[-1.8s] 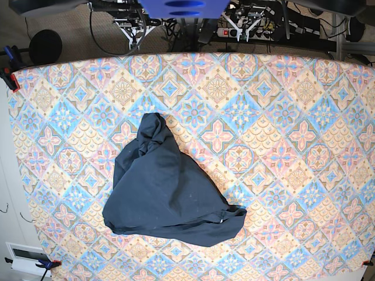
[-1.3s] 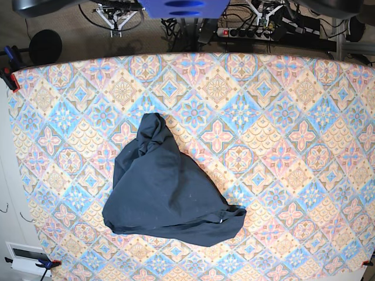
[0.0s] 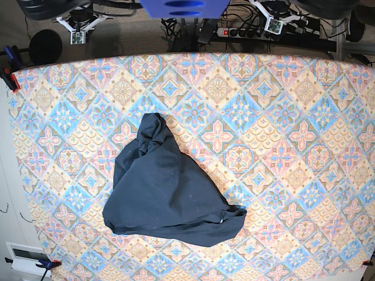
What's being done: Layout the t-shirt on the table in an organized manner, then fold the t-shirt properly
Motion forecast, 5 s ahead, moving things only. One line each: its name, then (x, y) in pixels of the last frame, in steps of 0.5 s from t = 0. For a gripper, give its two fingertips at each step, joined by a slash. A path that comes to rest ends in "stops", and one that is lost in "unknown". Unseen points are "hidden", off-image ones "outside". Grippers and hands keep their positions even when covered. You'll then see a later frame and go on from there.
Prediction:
robot's left gripper: (267, 30)/(266, 29) (267, 54)/(267, 53) (265, 98)/(264, 98) (263, 120)/(262, 120) (265, 124)/(257, 123) (265, 120)/(257, 119) stops
robot's right gripper: (87, 35)/(87, 35) (89, 57)/(89, 57) (95, 88)/(95, 88) (111, 125)/(111, 125) (143, 157)/(132, 159) (147, 164)/(130, 166) (138, 162)/(120, 159) (162, 156)/(151, 159) (193, 146)/(192, 147) (149, 159)/(139, 164) (148, 164)/(134, 169)

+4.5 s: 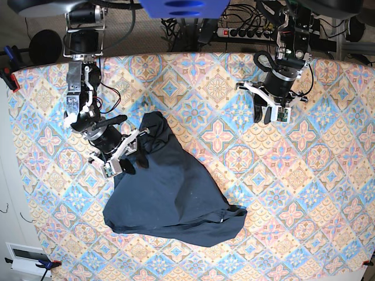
dark blue t-shirt: (166, 194) (166, 194) (166, 194) (167, 193) (167, 192) (168, 191) (168, 191) (168, 191) (181, 180) (202, 154) (207, 149)
robot's left gripper: (265, 117)/(257, 116) (265, 118)/(256, 116) (265, 118)/(256, 117) (265, 118)/(256, 116) (265, 125)/(256, 124) (235, 148)/(220, 143) (202, 189)/(188, 184) (176, 178)/(174, 177) (203, 170)/(203, 170) (227, 102)/(226, 102) (275, 141)/(251, 131)
robot's right gripper: (149, 159)/(139, 164) (148, 164)/(134, 169) (148, 157)/(136, 158) (185, 151)/(182, 152) (168, 170)/(166, 171) (145, 159)/(138, 163) (138, 144)/(127, 148) (137, 153)/(126, 158) (137, 153)/(125, 158) (138, 151)/(127, 156) (145, 141)/(134, 146)

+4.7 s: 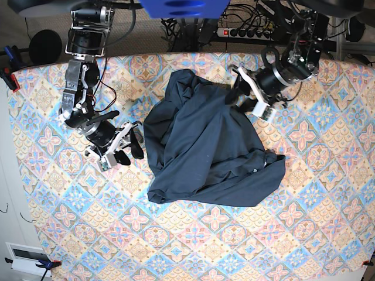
dark blue t-shirt: (207, 149) (207, 149) (207, 149) (215, 153) (223, 150) (228, 142) (230, 139) (229, 139) (269, 136) (294, 133) (234, 165)
robot's left gripper: (238, 105)/(229, 99) (284, 157)/(261, 149) (265, 155)/(245, 142) (260, 177)/(259, 176) (257, 135)/(256, 134) (286, 130)/(268, 118) (282, 141)/(265, 138) (271, 144)/(255, 138) (305, 166)/(304, 166) (319, 121)/(318, 121) (240, 196)/(239, 195)
robot's right gripper: (141, 150)/(130, 156) (146, 143)/(135, 149) (148, 145)/(138, 150) (148, 145)/(138, 150) (148, 145)/(137, 150) (148, 145)/(138, 150) (149, 144)/(138, 149) (149, 144)/(138, 149) (149, 144)/(138, 149) (209, 105)/(202, 115) (181, 129)/(171, 137)

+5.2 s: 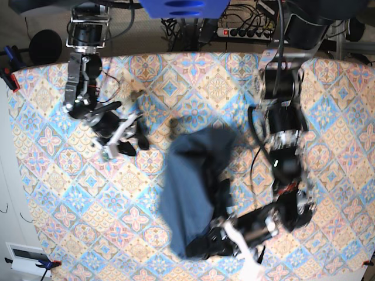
dark blue t-shirt: (195, 187) (188, 190) (211, 173) (229, 159) (229, 159) (229, 159) (229, 159) (229, 159) (229, 159) (231, 162) (250, 175)
robot's left gripper: (194, 240)/(193, 240) (247, 199)/(246, 199) (282, 151)/(280, 150) (260, 178)/(244, 168) (213, 172)/(197, 160) (226, 178)/(214, 169) (214, 170)/(204, 158) (232, 195)/(232, 195) (223, 179)/(211, 170) (214, 168)/(214, 168) (312, 216)/(312, 216)
robot's right gripper: (152, 141)/(141, 147) (133, 144)/(122, 148) (149, 136)/(139, 141) (158, 133)/(147, 139) (158, 138)/(147, 144) stops

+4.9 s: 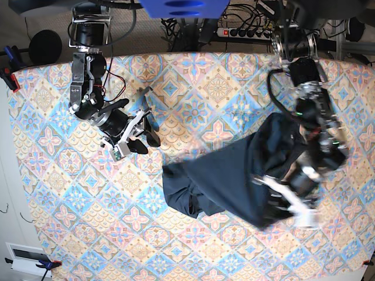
dark blue t-shirt: (242, 175) (281, 172) (302, 171) (301, 172) (301, 172) (289, 175) (244, 185) (226, 192) (241, 195) (249, 196) (249, 196)
robot's left gripper: (266, 219)/(266, 219) outside outside (317, 172)/(299, 175) (283, 188)/(261, 186) (274, 176)/(272, 176) (220, 207)/(218, 206) (245, 226)/(243, 225) (248, 219)/(237, 216) (292, 174)/(273, 173) (279, 142)/(262, 143)
robot's right gripper: (158, 138)/(148, 144) (174, 130)/(164, 137) (176, 128)/(167, 136) (176, 128)/(167, 136) (174, 129)/(165, 137) (172, 128)/(162, 136) (149, 140)/(139, 146) (141, 143)/(130, 148) (141, 144)/(130, 150) (143, 144)/(132, 150) (149, 142)/(138, 148)

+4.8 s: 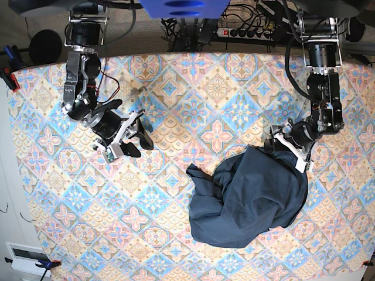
dark blue t-shirt: (249, 196) (249, 196) (249, 196) (248, 196) (254, 191) (272, 178) (278, 174) stops
robot's left gripper: (282, 144)/(266, 144) (271, 143)/(255, 144) (292, 133)/(282, 142) (286, 150)/(278, 162) (293, 161)/(293, 161) (333, 150)/(332, 150) (333, 149)/(333, 149) stops
robot's right gripper: (150, 142)/(139, 148) (150, 142)/(139, 148) (149, 141)/(139, 147) (149, 141)/(139, 147) (151, 142)/(140, 149) (197, 141)/(188, 152) (211, 113)/(203, 123) (223, 121)/(215, 132) (217, 137)/(208, 147) (232, 131)/(224, 140) (238, 145)/(229, 156)

